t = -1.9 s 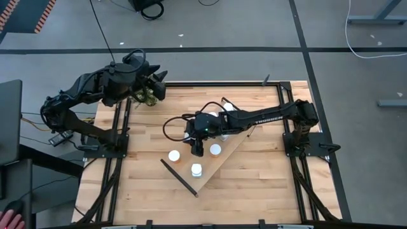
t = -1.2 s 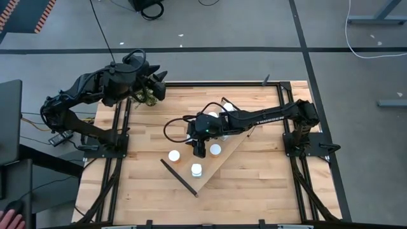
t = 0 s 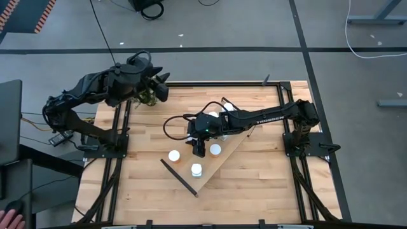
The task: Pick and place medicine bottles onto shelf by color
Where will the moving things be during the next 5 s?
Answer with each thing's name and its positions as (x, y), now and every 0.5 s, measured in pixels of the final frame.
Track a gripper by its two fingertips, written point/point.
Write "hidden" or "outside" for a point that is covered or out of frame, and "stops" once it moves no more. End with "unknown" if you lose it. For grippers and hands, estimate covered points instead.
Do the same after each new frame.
robot's right gripper: (186, 143)/(188, 134) (186, 143)/(188, 134) (186, 143)/(188, 134) (187, 145)/(189, 135) (186, 146)/(189, 134) (193, 138)/(195, 125) (222, 130)/(226, 118) (219, 134)/(225, 122) stops

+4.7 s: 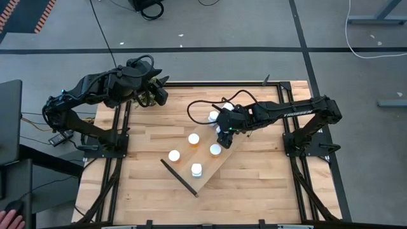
robot's right gripper: (218, 134)/(225, 122) (218, 133)/(224, 123) (222, 134)/(226, 126) (229, 134)/(233, 126) (228, 135)/(232, 127) (227, 136)/(232, 127) (226, 134)/(232, 122) (220, 112)/(223, 107) (217, 109)/(217, 109) (217, 110)/(217, 110) (216, 117)/(216, 117)

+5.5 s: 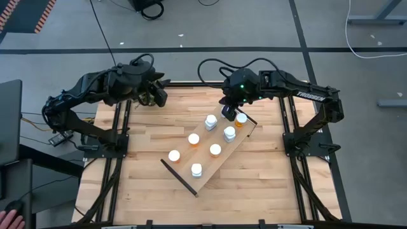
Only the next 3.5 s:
robot's left gripper: (165, 74)/(171, 80) (172, 78)/(174, 80) (187, 87)/(187, 87) (168, 94)/(168, 94) (165, 109)/(165, 109) (160, 120)/(160, 120) stops
robot's right gripper: (219, 103)/(220, 103) (221, 97)/(221, 97) (233, 94)/(234, 94) (251, 102)/(251, 102) (257, 108)/(257, 108) (255, 116)/(255, 116) stops

